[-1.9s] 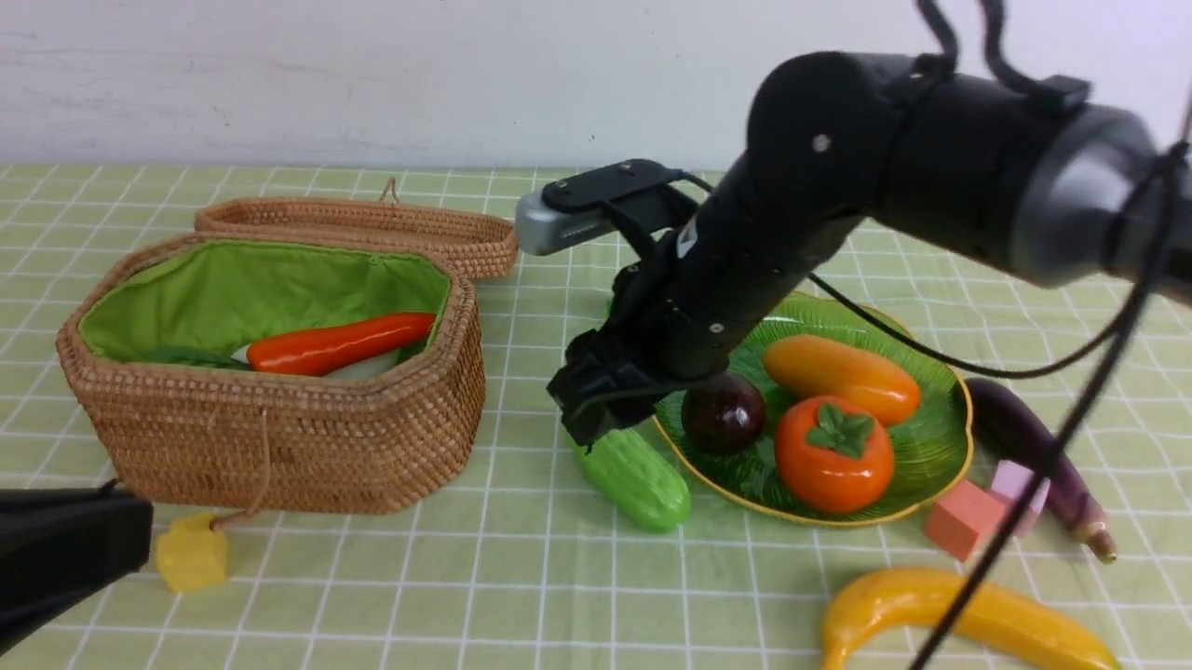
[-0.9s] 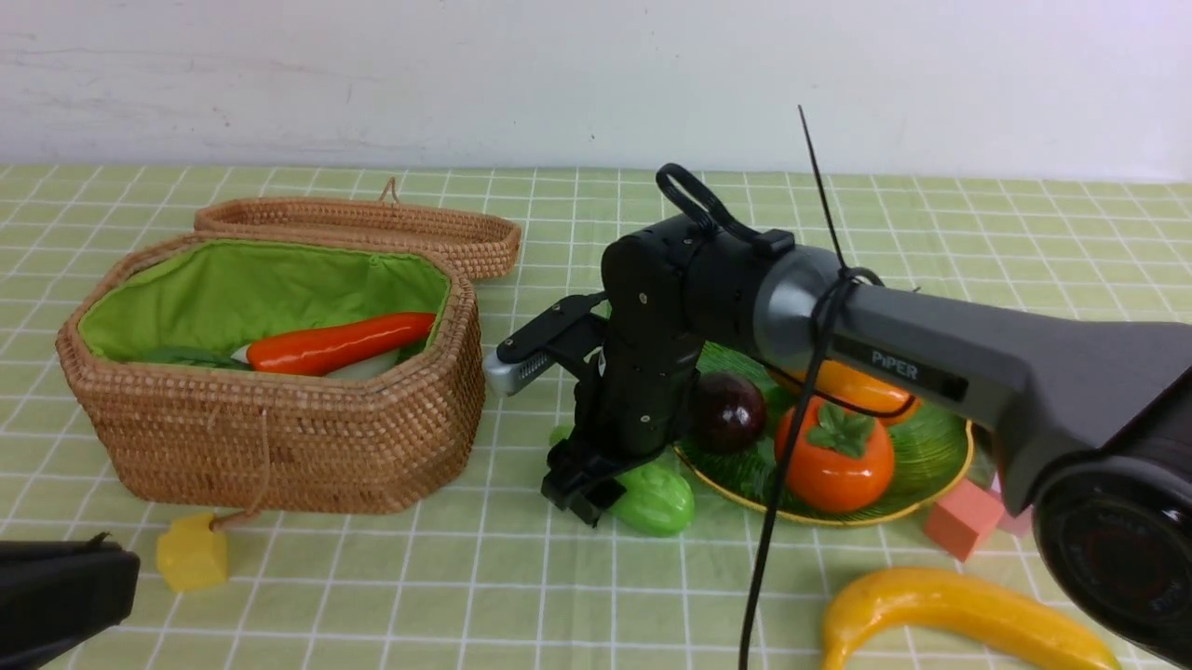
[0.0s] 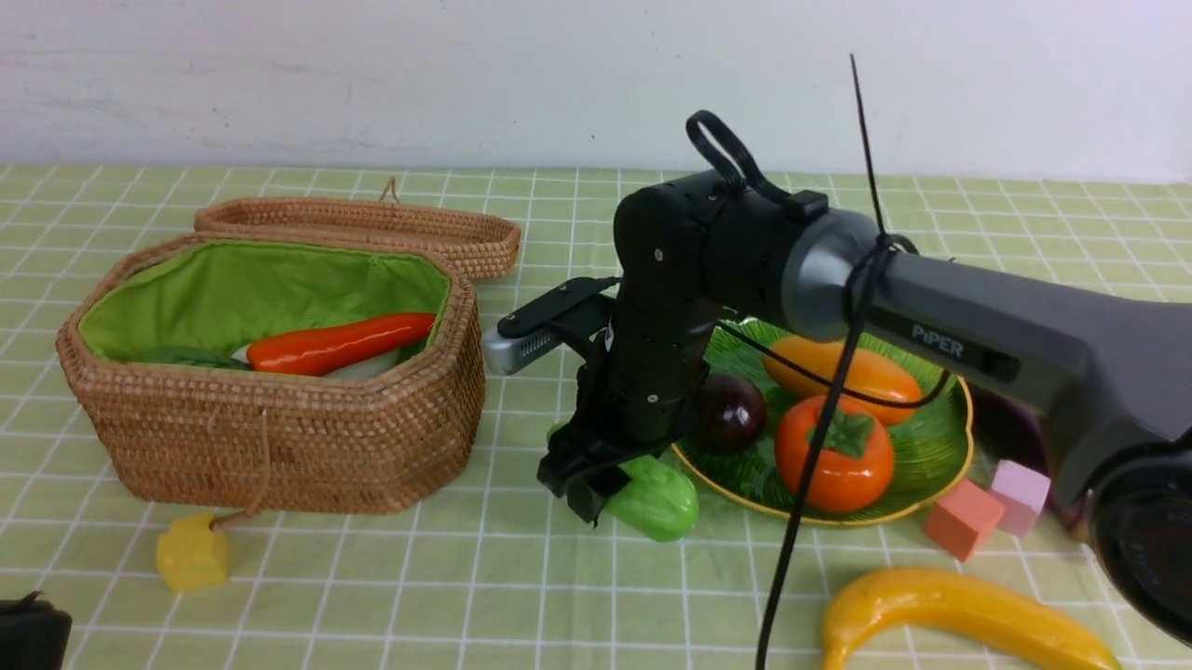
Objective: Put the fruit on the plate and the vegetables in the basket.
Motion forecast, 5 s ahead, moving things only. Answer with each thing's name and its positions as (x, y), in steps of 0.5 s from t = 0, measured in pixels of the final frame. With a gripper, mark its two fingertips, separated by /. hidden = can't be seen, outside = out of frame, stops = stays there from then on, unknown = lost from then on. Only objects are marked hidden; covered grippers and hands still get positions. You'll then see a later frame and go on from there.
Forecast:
green cucumber: (626, 482) (485, 364) (265, 214) (290, 270) (298, 385) stops
yellow banana: (965, 618) (965, 618) (965, 618) (965, 618) (965, 618) (965, 618) (965, 618) (961, 612) (947, 591) (907, 479) (833, 326)
robot's left gripper: (41, 633)/(41, 633) outside outside outside outside (136, 617)/(136, 617) (155, 652)/(155, 652) outside outside (162, 656)/(162, 656) (170, 478)/(170, 478)
robot's right gripper: (581, 508)/(626, 473) (430, 336)/(484, 307) (213, 234)/(272, 187) (238, 279)/(292, 235) (299, 292)/(364, 235) (729, 307)/(730, 307) (1050, 618)/(1091, 566) (966, 650)/(1011, 594) (978, 658)/(1002, 627) (923, 478)/(955, 456) (848, 362)/(880, 345)

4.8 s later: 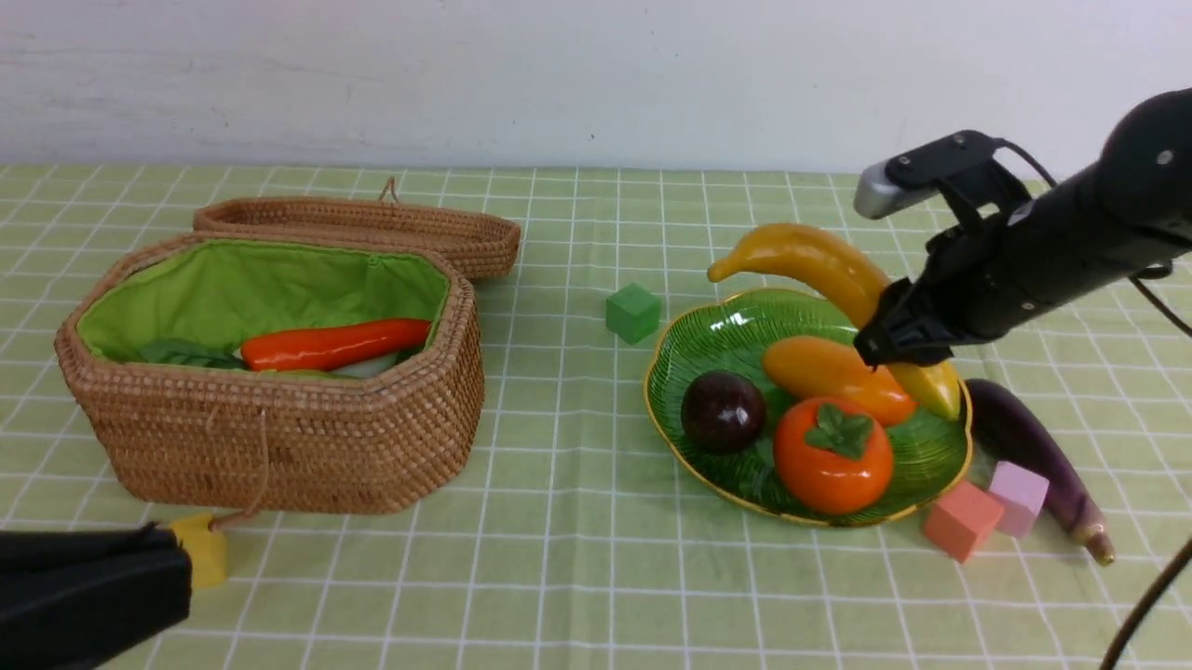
yellow banana: (844, 300) (818, 367) (802, 385) (804, 390) stops
purple eggplant: (1036, 460) (1036, 460) (1036, 460) (1039, 455) (1042, 450) (1043, 448) (1046, 428) (750, 245) (430, 218) (293, 275) (290, 309)
orange mango: (842, 378) (849, 376) (863, 357) stops
robot's left gripper: (176, 578)/(176, 578) (171, 432)/(172, 432) (180, 470)/(181, 472) (182, 490)/(184, 494) (177, 512)/(181, 519) (176, 552)/(180, 560) (157, 523)/(161, 530) outside outside outside outside
robot's right gripper: (860, 351)/(894, 335) (848, 376)/(910, 339) (1042, 404)/(1109, 399) (997, 449)/(1060, 449) (1002, 455)/(1051, 454) (1003, 458)/(1051, 457) (1002, 458)/(1051, 459) (754, 240)/(802, 229) (302, 224)/(351, 191) (263, 264)/(322, 212) (393, 286)/(439, 249)

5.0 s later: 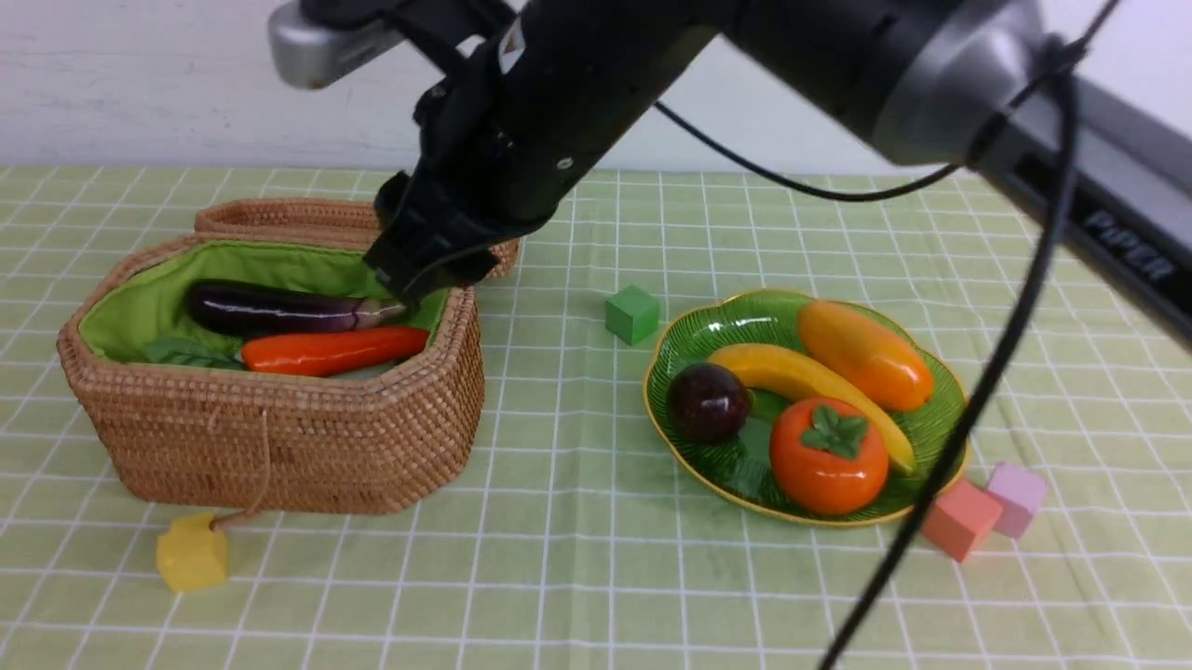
robot's left gripper: outside outside (99, 668)/(99, 668) outside outside outside outside (17, 634)/(17, 634) outside stops
robot's right gripper: (393, 286)/(439, 249) (689, 389)/(691, 387) (979, 647)/(983, 644) (1028, 601)/(1032, 598) outside outside stops

